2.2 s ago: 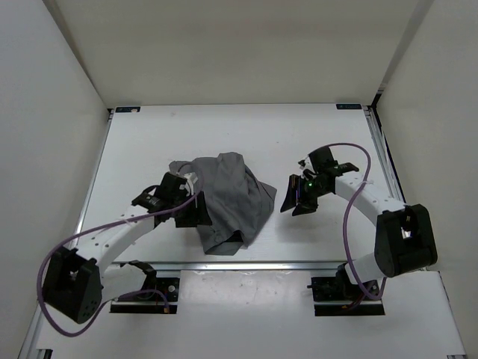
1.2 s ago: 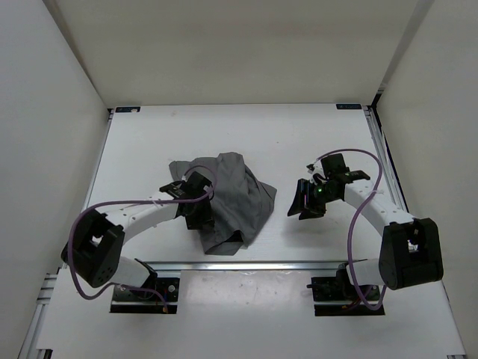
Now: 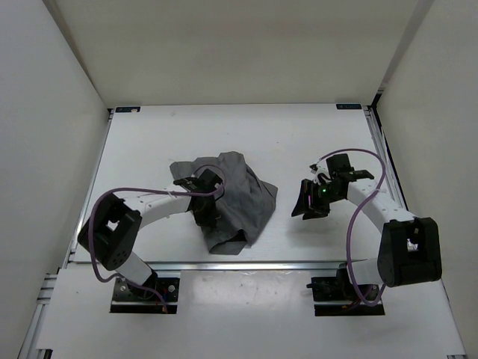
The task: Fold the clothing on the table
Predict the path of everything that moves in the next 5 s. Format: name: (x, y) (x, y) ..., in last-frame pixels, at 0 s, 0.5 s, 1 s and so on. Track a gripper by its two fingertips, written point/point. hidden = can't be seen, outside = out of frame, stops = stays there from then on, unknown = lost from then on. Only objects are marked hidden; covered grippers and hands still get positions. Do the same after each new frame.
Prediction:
grey pleated skirt: (229, 198) (261, 168) (248, 182) (237, 194) (234, 195) (240, 192) (259, 182) (259, 182) (259, 182) (260, 181) (261, 174)
robot's left gripper: (215, 225)/(215, 225) (283, 134)/(283, 134) (213, 196)/(213, 196) (194, 232)/(194, 232) (192, 236)/(192, 236) (195, 234)/(195, 234) (199, 202)/(211, 199) (202, 215)/(217, 209) (204, 221)/(218, 216) (204, 224)/(217, 219) (208, 216)/(213, 215)
robot's right gripper: (293, 214)/(303, 217) (293, 215)/(303, 218) (296, 214)/(307, 217) (293, 212)/(302, 216) (290, 221)/(295, 224) (300, 221)/(300, 221) (305, 226)/(305, 226) (306, 224)/(306, 224) (306, 223)/(306, 223) stops

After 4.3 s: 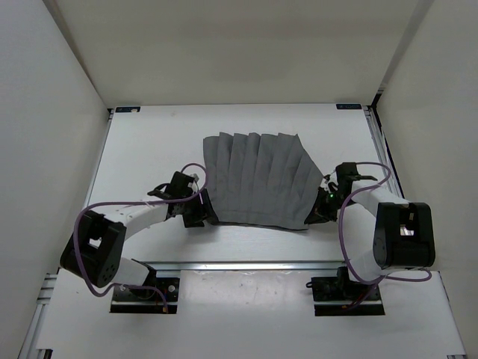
grey pleated skirt: (259, 182) (261, 180) (262, 168) (263, 155) (254, 180) (252, 201) (261, 188) (261, 189) (261, 196) stops
robot's left gripper: (204, 224)/(217, 219) (204, 219)/(214, 216) (213, 216)/(213, 216) (215, 165)/(215, 165) (201, 156)/(201, 156) (195, 149)/(195, 149) (217, 153)/(217, 153) (209, 171)/(209, 171) (203, 222)/(210, 219) (203, 175)/(207, 174) (223, 187)/(223, 187)
robot's right gripper: (307, 222)/(307, 222) (308, 222)/(308, 222) (307, 221)/(307, 221) (309, 166)/(309, 166) (311, 163)/(311, 163) (311, 139)/(311, 139) (307, 144)/(307, 144) (300, 164)/(300, 164) (308, 207)/(308, 207) (321, 185)/(328, 188) (330, 174)/(346, 184)

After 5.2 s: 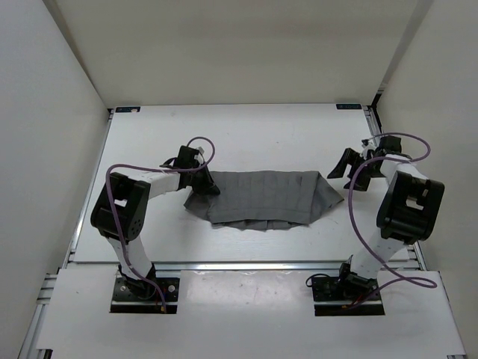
grey pleated skirt: (262, 198) (252, 197) (242, 202) (265, 209) (248, 206) (233, 204) (227, 206) (222, 207) (224, 204) (225, 203) (234, 201)
robot's left gripper: (219, 191)/(219, 191) (209, 191)/(209, 191) (209, 192)/(209, 192) (235, 211)/(235, 211) (232, 199)/(232, 199) (233, 208)/(233, 208) (233, 207)/(233, 207) (226, 204)/(228, 203) (199, 190)/(199, 190) (180, 217)/(180, 217) (210, 205)/(210, 205)
robot's right gripper: (329, 177)/(344, 186) (311, 180)/(320, 188) (285, 211)/(285, 211) (311, 200)/(311, 200) (281, 185)/(281, 185) (248, 189)/(248, 189) (229, 188)/(229, 188) (224, 192)/(224, 192) (239, 187)/(239, 187) (238, 187)/(238, 187) (247, 184)/(247, 184)

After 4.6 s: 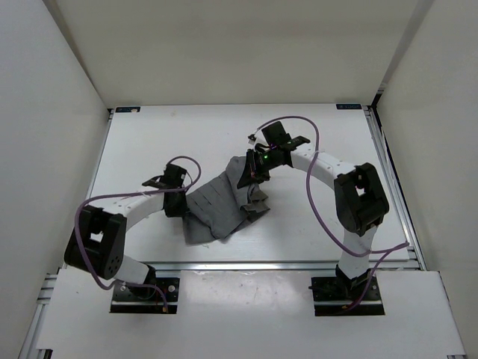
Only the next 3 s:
grey pleated skirt: (226, 203) (236, 201) (242, 200) (240, 201) stops
robot's left gripper: (183, 215)/(183, 215) (211, 205)/(211, 205) (211, 205)/(211, 205) (181, 198)/(181, 198) (225, 172)/(225, 172) (221, 211)/(221, 211) (200, 178)/(204, 176)
robot's right gripper: (239, 187)/(239, 187) (247, 184)/(247, 184) (222, 195)/(230, 197) (239, 168)/(241, 169) (245, 178)/(245, 178) (260, 207)/(260, 207) (270, 173)/(276, 176)

